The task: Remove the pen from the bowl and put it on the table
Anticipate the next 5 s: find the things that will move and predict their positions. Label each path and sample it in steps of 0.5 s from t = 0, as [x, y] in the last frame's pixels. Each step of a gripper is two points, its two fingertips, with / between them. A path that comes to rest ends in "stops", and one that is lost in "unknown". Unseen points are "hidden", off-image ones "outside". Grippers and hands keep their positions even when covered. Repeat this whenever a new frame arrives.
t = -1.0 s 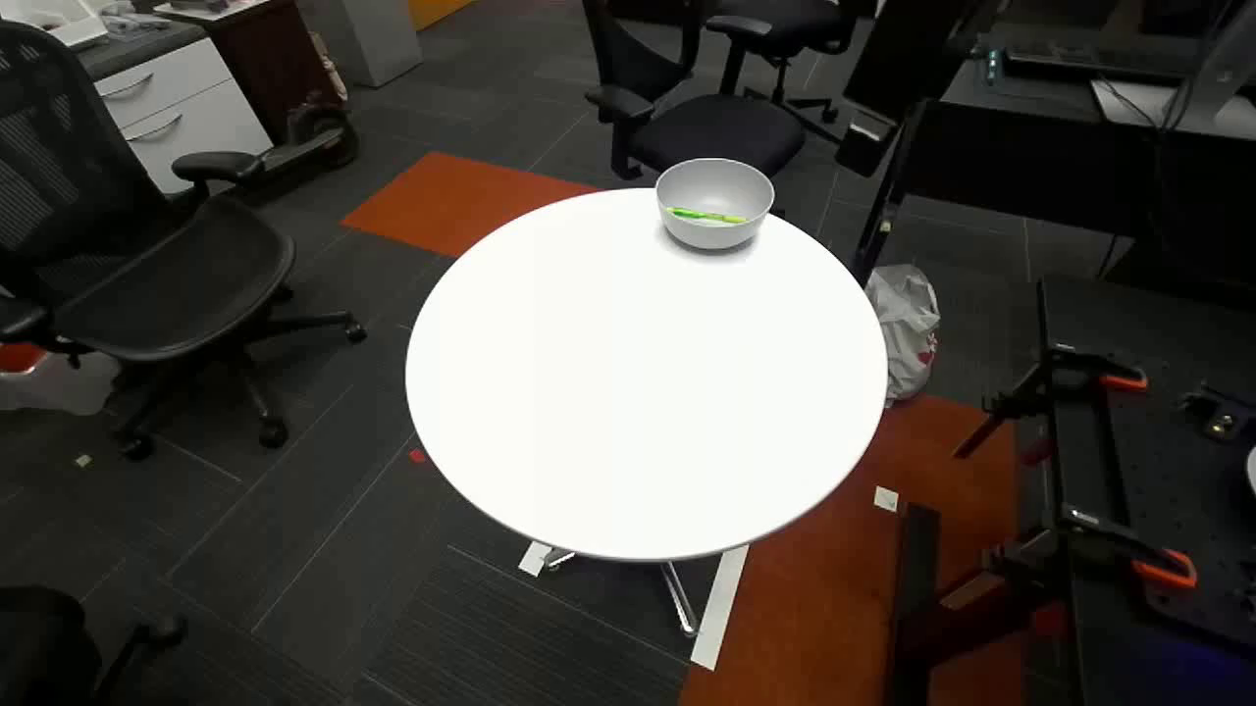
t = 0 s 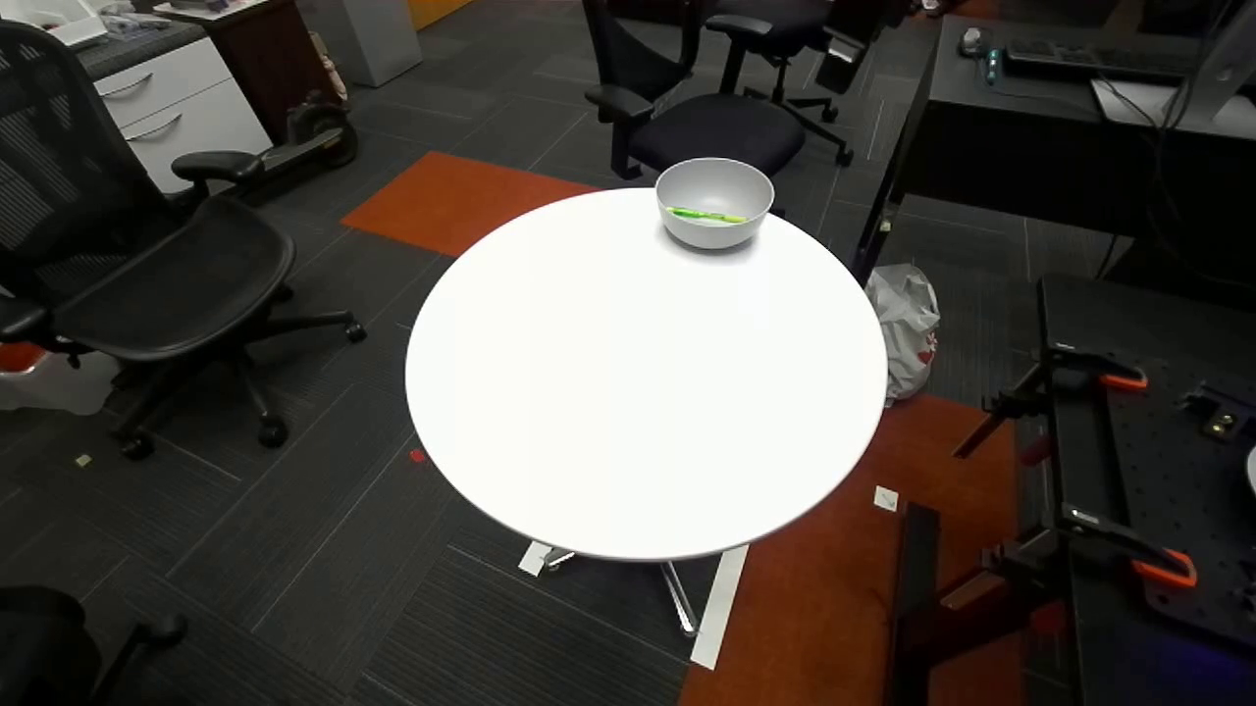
green pen: [709, 216] [709, 216] [709, 216] [709, 216] [709, 216] [709, 216] [709, 216] [709, 216] [709, 211] [709, 199] [710, 187]
gripper: [878, 21]/[829, 82] [810, 34]/[791, 88] [779, 72]/[775, 119] [773, 90]/[770, 136] [773, 97]/[771, 143] [757, 143]/[752, 189] [737, 156]/[726, 198] [718, 165]/[705, 206] [709, 182]/[696, 221] [702, 201]/[694, 225] [696, 206]/[694, 211]

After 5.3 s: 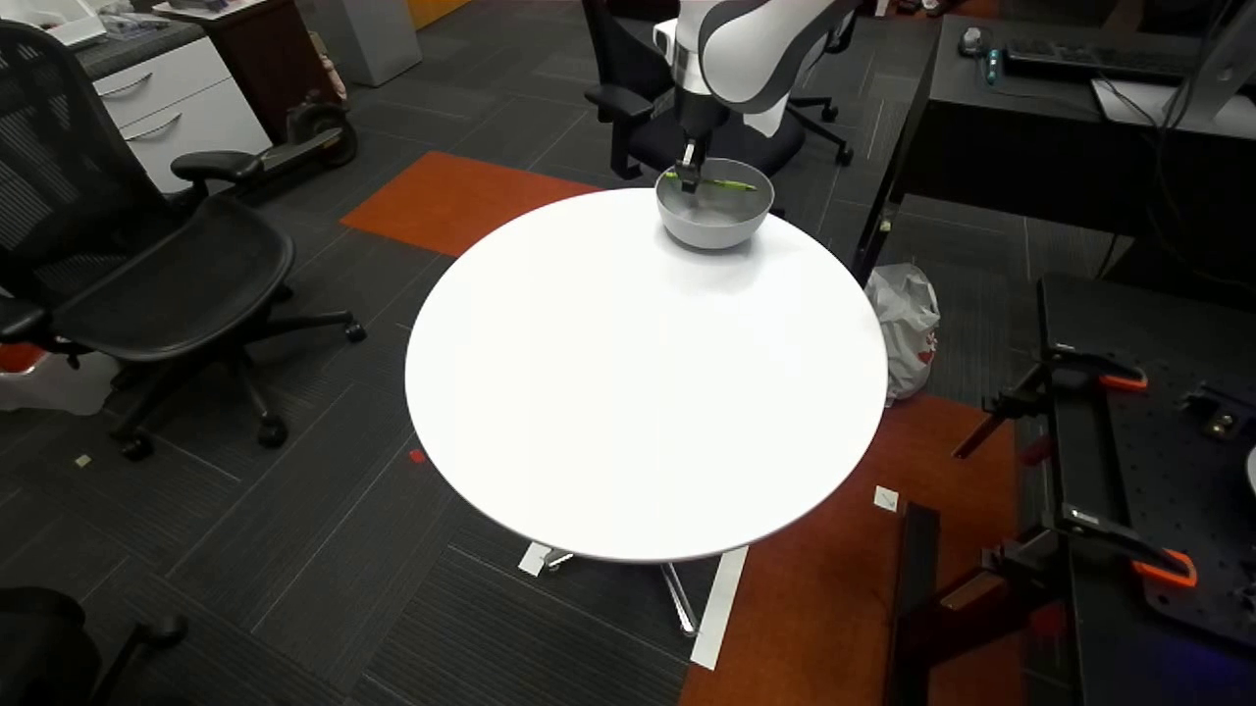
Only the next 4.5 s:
green pen: [710, 180] [719, 112] [768, 151] [815, 218] [814, 303] [800, 367] [771, 390] stops
gripper: [691, 182]/[690, 188] [694, 113]/[691, 119] [727, 140]/[725, 147] [778, 214]/[777, 222] [772, 297]/[772, 306] [766, 370]/[765, 378] [741, 369]/[737, 380] [739, 311]/[721, 354] [762, 210]/[744, 267] [772, 190]/[763, 248]

